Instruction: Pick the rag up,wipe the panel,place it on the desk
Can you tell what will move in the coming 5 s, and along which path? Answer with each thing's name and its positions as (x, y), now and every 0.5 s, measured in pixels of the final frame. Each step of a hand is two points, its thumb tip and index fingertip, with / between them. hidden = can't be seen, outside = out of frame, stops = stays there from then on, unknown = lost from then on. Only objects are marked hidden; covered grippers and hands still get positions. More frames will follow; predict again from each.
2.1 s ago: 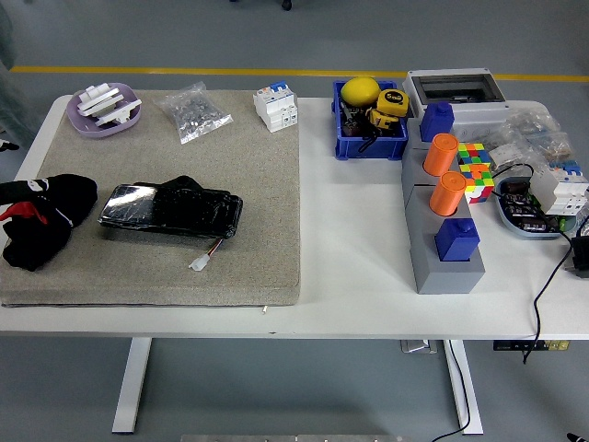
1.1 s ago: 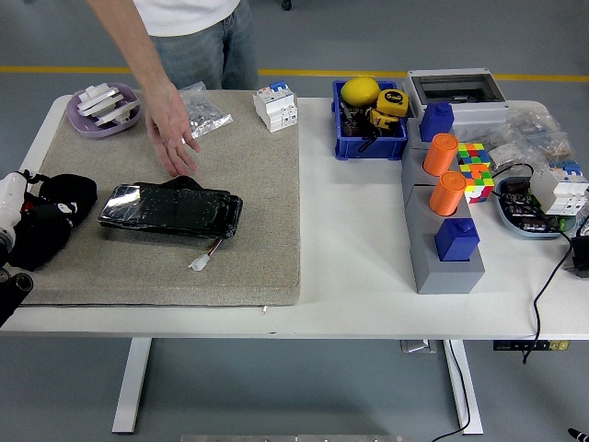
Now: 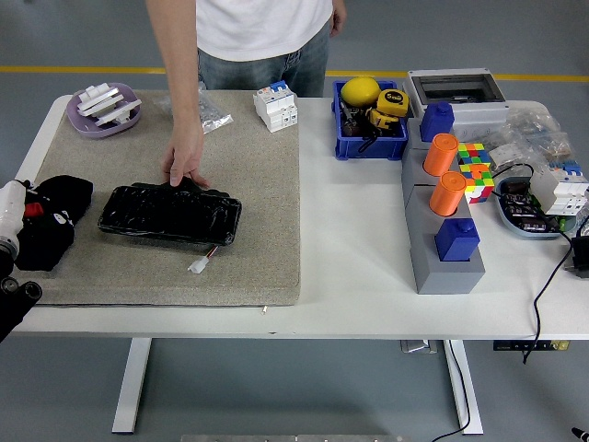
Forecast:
black rag with red patch: (50, 221) (50, 223) (69, 188) (98, 201) (147, 211) (195, 223) (217, 228) (189, 215) (143, 205) (124, 203) (120, 204)
left robot hand: (71, 221)/(48, 199) (68, 220)/(45, 202) (88, 185)/(64, 161) (117, 198)/(94, 174) (166, 211)/(145, 183) (214, 224)/(199, 192) (234, 230)/(224, 198) (205, 215)/(190, 182) (159, 205)/(139, 176) (140, 203)/(118, 175) (136, 203)/(114, 176)
human hand on the left: (175, 185)/(208, 186) (173, 185)/(197, 185) (173, 186)/(200, 187) (173, 186)/(200, 187) (175, 186)/(202, 188) (176, 184)/(196, 188) (176, 182)/(191, 185) (176, 184)/(195, 187) (174, 183)/(198, 187) stops

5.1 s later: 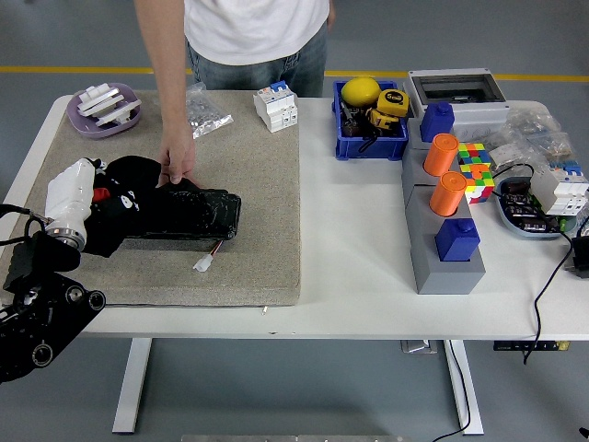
black rag with red patch: (120, 204) (170, 217) (206, 230) (198, 228) (156, 214) (113, 206) (109, 205) (150, 213) (196, 229) (199, 230) (164, 218)
left robot hand: (135, 203)/(113, 176) (187, 218)/(171, 187) (223, 232)/(211, 198) (215, 230)/(202, 197) (172, 215)/(154, 185) (130, 205)/(109, 177) (126, 204)/(105, 177) (167, 214)/(149, 183) (213, 231)/(200, 197) (216, 232)/(204, 198) (180, 219)/(163, 188)

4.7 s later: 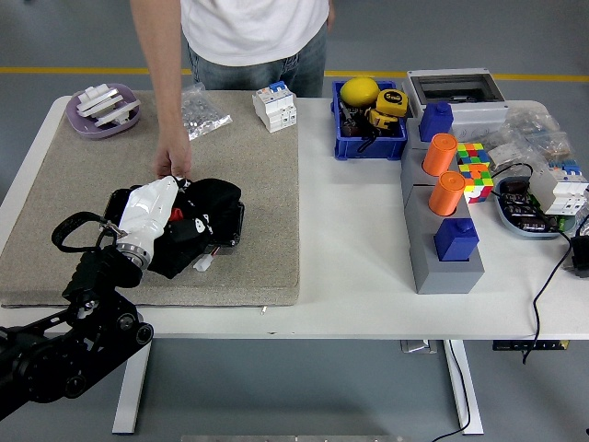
black rag with red patch: (190, 226) (146, 212) (105, 207) (74, 208) (59, 216) (56, 223) (56, 222) (57, 221) (60, 217) (61, 222) (59, 222)
left robot hand: (208, 227)/(194, 193) (161, 213)/(143, 184) (121, 206)/(100, 179) (91, 206)/(69, 179) (79, 214)/(56, 186) (77, 223)/(57, 190) (75, 224)/(60, 187) (75, 223)/(63, 185) (78, 217)/(67, 179) (76, 220)/(65, 185) (71, 220)/(61, 189)
human hand on the left: (179, 184)/(191, 187) (176, 184)/(197, 187) (176, 182)/(201, 187) (176, 182)/(202, 187) (193, 80)/(210, 92) (115, 34)/(112, 47) outside outside outside outside outside
human hand on the right: (328, 22)/(329, 29) (328, 22)/(329, 29) (328, 22)/(328, 29) (327, 21)/(328, 29) (328, 42)/(334, 50) outside outside outside outside outside outside

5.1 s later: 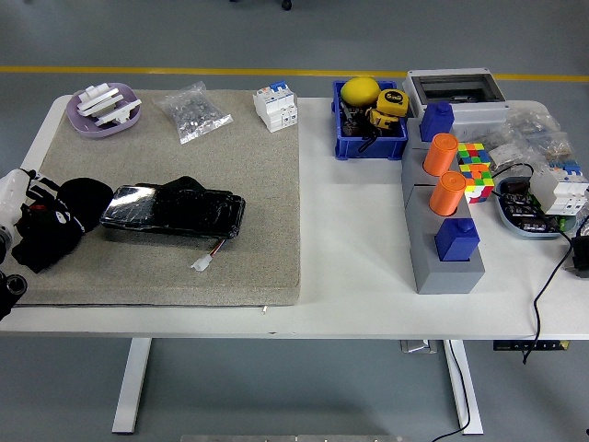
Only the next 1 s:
left robot hand: (70, 219)/(60, 190) (67, 202)/(48, 177) (60, 166)/(29, 154)

